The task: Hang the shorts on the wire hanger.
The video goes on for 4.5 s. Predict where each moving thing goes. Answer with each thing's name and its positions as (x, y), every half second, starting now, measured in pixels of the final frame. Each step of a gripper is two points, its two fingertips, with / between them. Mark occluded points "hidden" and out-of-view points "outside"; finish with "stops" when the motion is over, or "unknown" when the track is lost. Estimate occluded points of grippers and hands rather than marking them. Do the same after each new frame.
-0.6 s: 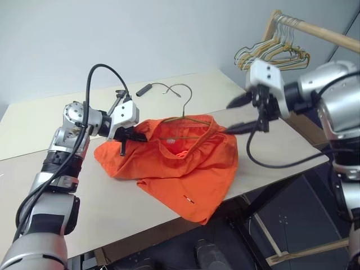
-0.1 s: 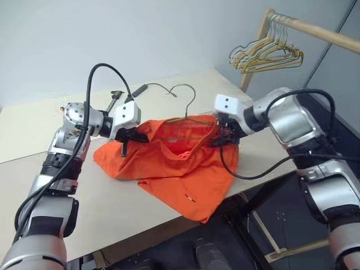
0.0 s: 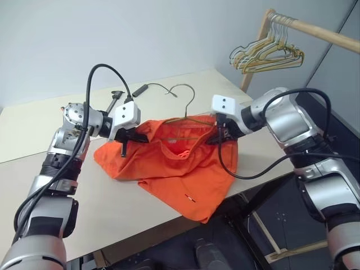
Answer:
orange shorts: (174, 161) (195, 160) (215, 158) (247, 153) (285, 147) (323, 142) (325, 149) (324, 154) (324, 161) (329, 175)
olive wire hanger with silver hook: (186, 121) (221, 120) (257, 120) (292, 115) hidden hidden hidden hidden hidden hidden
left gripper: (148, 138)/(150, 141) (149, 114)/(154, 125) (150, 89)/(158, 108) (151, 72)/(162, 96) (152, 75)/(162, 100) (152, 78)/(163, 103) (151, 79)/(163, 105) (151, 79)/(162, 105) (148, 88)/(159, 114) (136, 134)/(149, 158)
right gripper: (207, 141)/(206, 143) (230, 146)/(230, 149) (253, 151)/(254, 154) (279, 151)/(280, 154) outside outside outside outside outside (230, 94)/(214, 116)

